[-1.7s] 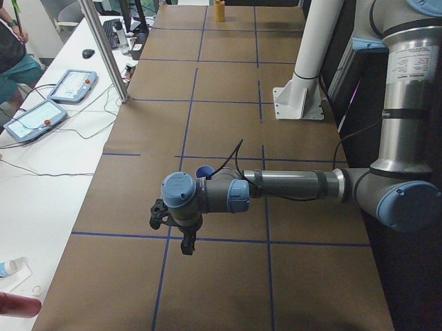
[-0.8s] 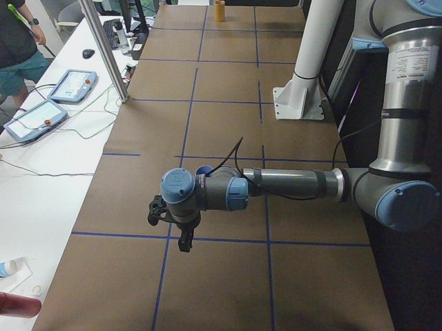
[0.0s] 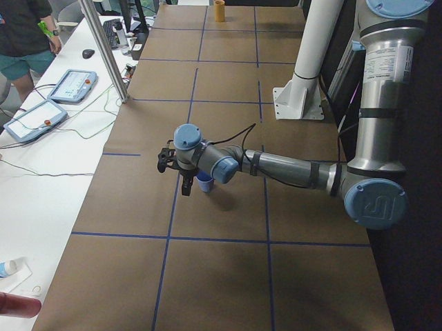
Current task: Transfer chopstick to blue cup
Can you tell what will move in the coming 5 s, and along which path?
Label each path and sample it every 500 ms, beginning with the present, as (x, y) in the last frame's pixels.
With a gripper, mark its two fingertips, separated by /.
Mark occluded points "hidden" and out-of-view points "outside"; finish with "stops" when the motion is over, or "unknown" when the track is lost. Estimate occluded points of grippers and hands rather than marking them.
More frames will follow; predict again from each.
blue cup: (205, 179) (205, 179) (205, 179) (202, 164) (199, 133) (214, 99) (220, 92) (222, 93) stops
robot's left gripper: (188, 193)/(192, 173) (198, 192)/(202, 174) (201, 193)/(204, 178) (203, 182)/(204, 181) (195, 133)/(195, 132) (215, 97)/(215, 96) (222, 96)/(222, 95) (223, 96)/(223, 95) (223, 99)/(222, 93) (212, 94)/(211, 81) (190, 99)/(190, 82)

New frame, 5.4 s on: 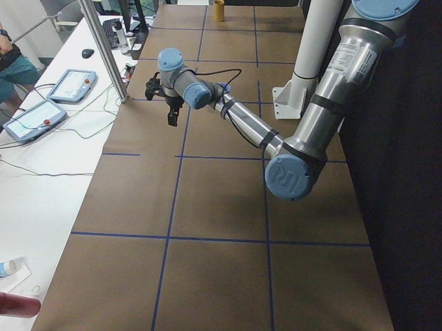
pink chopstick: hidden hidden hidden hidden hidden hidden hidden hidden hidden (200, 15) (203, 35)
robot's left gripper: (175, 126)/(180, 109) (166, 163)/(177, 148) (166, 171)/(178, 155) (167, 171)/(178, 156) (168, 171)/(179, 155) (168, 170)/(179, 154) (168, 170)/(179, 154) (170, 181)/(182, 165) (177, 200)/(189, 183) (179, 205)/(190, 187) (180, 206)/(191, 188)
robot's right gripper: outside outside outside (211, 2)/outside outside outside outside outside outside outside (192, 27)/(191, 26)

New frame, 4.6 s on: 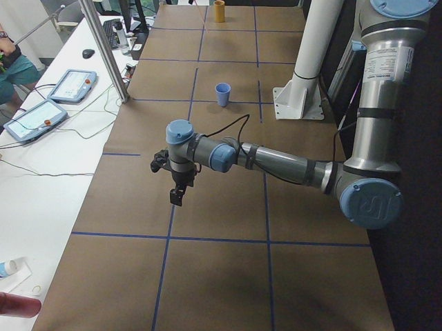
pink chopstick: (200, 15) (204, 39) (208, 57) (214, 66) (220, 75) (220, 83) (216, 89) stops
robot's left gripper: (180, 205)/(191, 187) (180, 206)/(191, 188) (184, 210)/(194, 192) (184, 210)/(194, 192) (184, 210)/(194, 191) (183, 208)/(194, 190) (184, 208)/(194, 190) (187, 213)/(195, 192) (194, 225)/(200, 202) stops
robot's right gripper: (190, 5)/(190, 4) (192, 30)/(192, 29) (196, 46)/(196, 45) (205, 58)/(205, 57) (212, 68)/(212, 67) (214, 71)/(212, 65) (214, 68)/(212, 57) (206, 39)/(206, 31) (201, 8)/(200, 2) outside (217, 2)/outside

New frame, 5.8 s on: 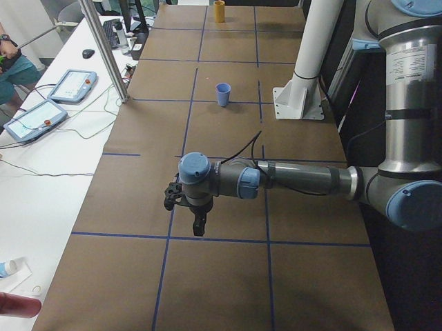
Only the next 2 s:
robot's left gripper: (202, 232)/(206, 209) (201, 236)/(205, 212) (202, 240)/(205, 215) stops

